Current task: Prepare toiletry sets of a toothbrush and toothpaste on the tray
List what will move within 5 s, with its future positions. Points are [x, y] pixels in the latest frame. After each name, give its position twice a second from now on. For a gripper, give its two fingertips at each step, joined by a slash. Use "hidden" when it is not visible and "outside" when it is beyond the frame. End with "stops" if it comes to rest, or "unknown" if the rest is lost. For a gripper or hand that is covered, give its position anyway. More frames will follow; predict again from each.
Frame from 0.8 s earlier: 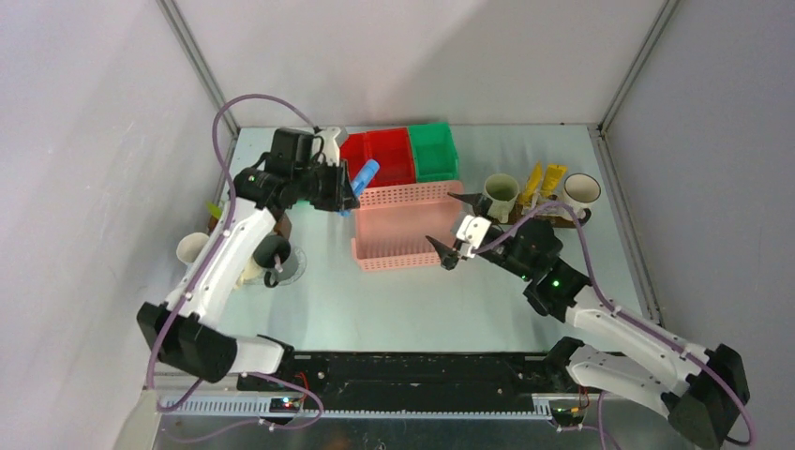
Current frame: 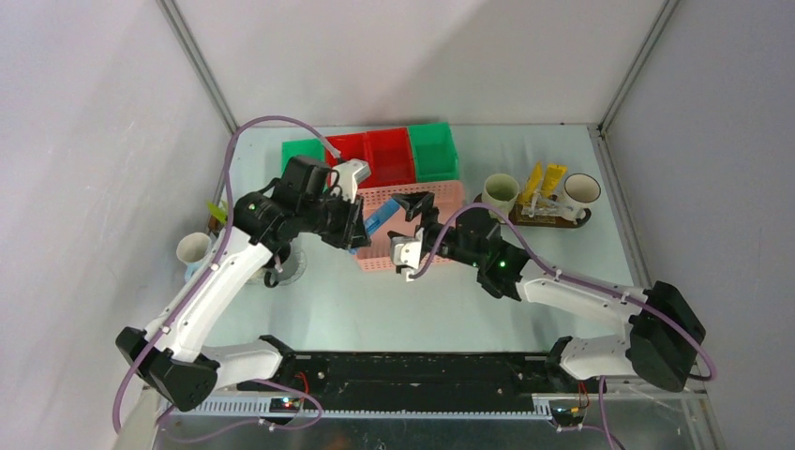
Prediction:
blue toothpaste tube: [376, 221] [376, 232] [376, 235] [383, 210] [386, 190] [386, 189] [369, 188] [305, 195] [266, 211] [257, 215] [259, 212]
robot's left gripper: [365, 241]/[370, 243] [370, 248]/[374, 250] [362, 233]/[383, 241] [347, 203]/[371, 198] [361, 194]/[375, 185] [376, 186]/[378, 184] [361, 186]/[361, 186] [295, 183]/[295, 183] [245, 195]/[245, 195] [241, 194]/[241, 194] [250, 196]/[250, 196]
robot's right gripper: [388, 230]/[391, 195] [382, 227]/[382, 210] [384, 227]/[384, 217] [397, 204]/[402, 194] [402, 192]/[409, 183] [399, 194]/[406, 186] [391, 206]/[411, 181] [406, 206]/[438, 173] [434, 203]/[469, 174] [443, 204]/[478, 175] [451, 199]/[486, 171]

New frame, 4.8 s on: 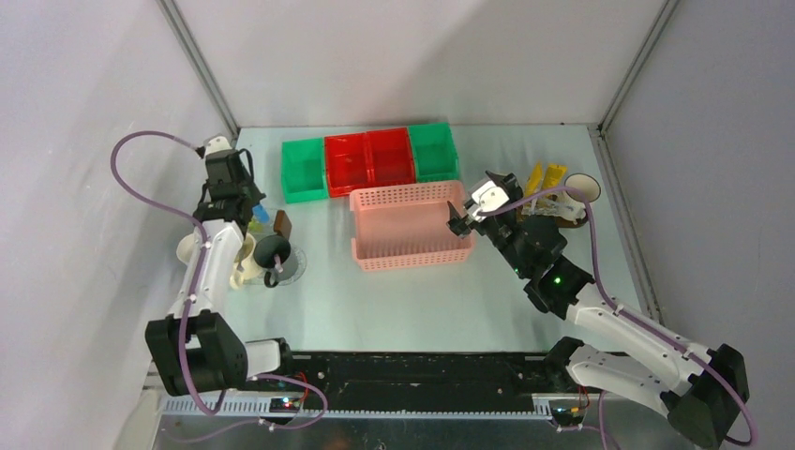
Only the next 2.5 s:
robot's left gripper: [247, 193]/[247, 193] [252, 200]/[252, 200] [255, 207]/[260, 204] [232, 210]/[262, 194] [205, 237]/[242, 215] [222, 255]/[262, 243]
robot's right gripper: [449, 200]/[485, 172] [452, 198]/[487, 170] [452, 199]/[487, 171] [480, 199]/[522, 178] [537, 217]/[584, 215] [573, 237]/[619, 248]

